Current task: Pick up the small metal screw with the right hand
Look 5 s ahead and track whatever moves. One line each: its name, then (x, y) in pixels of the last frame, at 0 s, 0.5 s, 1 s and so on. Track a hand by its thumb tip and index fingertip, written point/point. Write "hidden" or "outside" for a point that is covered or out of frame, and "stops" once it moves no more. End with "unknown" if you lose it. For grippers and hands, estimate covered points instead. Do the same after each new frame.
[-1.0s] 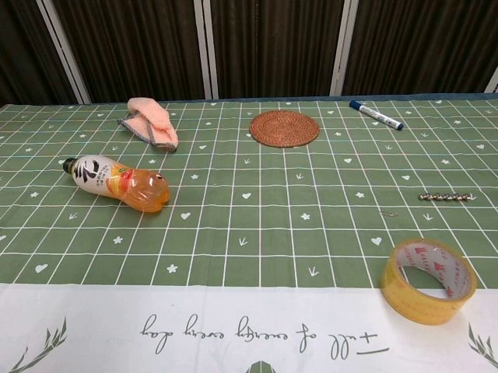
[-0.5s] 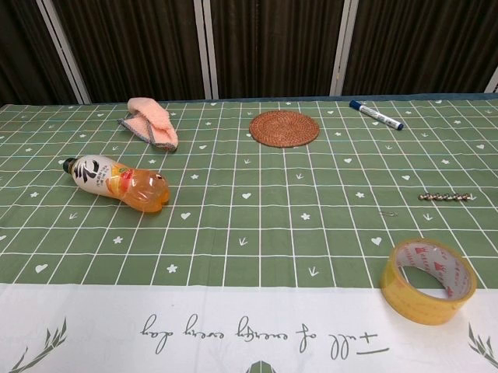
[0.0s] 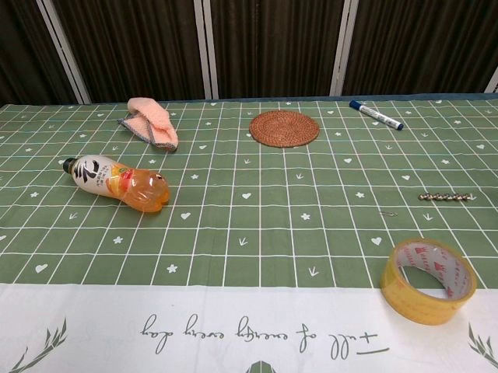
chain of silver metal beads: (445, 197) (445, 197) (445, 197) (445, 197) (445, 197) (445, 197) (440, 193) (416, 169) (393, 143) (384, 162) (384, 174)
right robot hand: outside (478, 158)/(468, 127) (448, 178)/(445, 158) (428, 193)/(427, 178) (423, 199)/(422, 189) (422, 200)/(422, 193) (418, 193)/(419, 187) (401, 160)/(404, 154) (386, 123)/(390, 119) (380, 140)/(383, 136) (380, 152)/(382, 148)

